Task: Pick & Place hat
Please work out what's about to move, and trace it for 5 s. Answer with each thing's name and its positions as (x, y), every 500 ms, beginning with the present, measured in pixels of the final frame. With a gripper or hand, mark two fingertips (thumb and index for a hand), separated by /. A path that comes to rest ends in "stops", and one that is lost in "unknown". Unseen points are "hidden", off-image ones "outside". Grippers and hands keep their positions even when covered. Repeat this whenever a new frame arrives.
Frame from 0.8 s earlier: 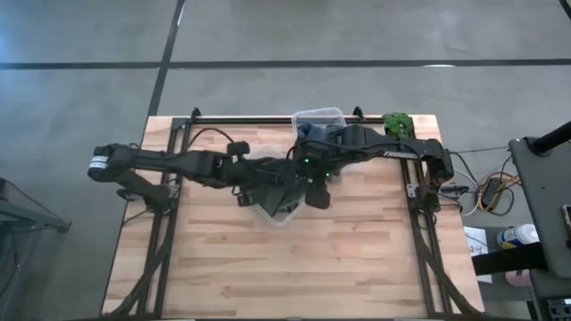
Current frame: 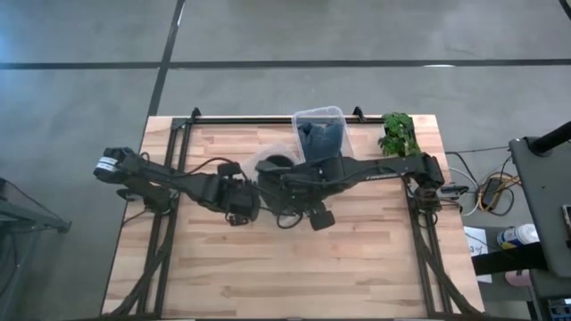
human hand: outside outside outside outside outside outside (244, 39)/(249, 45) (182, 80)/(182, 86) (112, 151)/(108, 157) (55, 240)/(48, 246) outside
robot's left gripper: (244, 188)/(245, 193) (239, 188)/(240, 192) (242, 190)/(242, 195) (223, 192)/(224, 197) (214, 188)/(216, 193) (239, 194)/(241, 198) (237, 198)/(238, 203) (238, 185)/(239, 190) (237, 194)/(236, 199) (243, 199)/(243, 204) (243, 194)/(242, 199)
robot's right gripper: (308, 215)/(303, 204) (305, 222)/(300, 213) (297, 232)/(292, 222) (277, 224)/(274, 216) (260, 203)/(260, 203) (287, 210)/(284, 204) (274, 204)/(272, 190) (282, 216)/(279, 203) (281, 218)/(279, 205) (278, 203)/(279, 191) (287, 195)/(289, 184)

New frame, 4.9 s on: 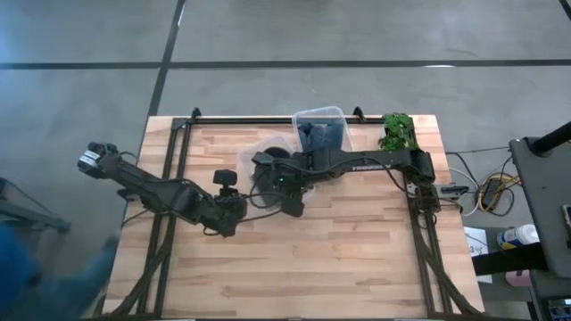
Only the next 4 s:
dark green hat: (276, 178) (276, 178) (276, 178) (274, 169) (276, 151) (281, 145) stops
clear plastic bin with dark hats: (275, 173) (275, 173) (275, 173) (274, 165) (277, 149) (282, 144) stops
clear plastic bin with blue hats: (323, 141) (323, 141) (323, 141) (325, 141) (331, 141) (335, 140) stops
robot's left gripper: (247, 196)/(247, 201) (225, 189)/(226, 194) (221, 189)/(224, 193) (218, 193)/(220, 198) (210, 189)/(212, 193) (219, 190)/(220, 194) (215, 183)/(216, 188) (217, 184)/(218, 188) (219, 193)/(217, 198)
robot's right gripper: (285, 197)/(287, 185) (302, 191)/(300, 179) (297, 213)/(292, 201) (274, 203)/(273, 196) (268, 177)/(269, 174) (278, 183)/(278, 175) (312, 186)/(312, 176) (347, 204)/(348, 195) (360, 196)/(359, 189)

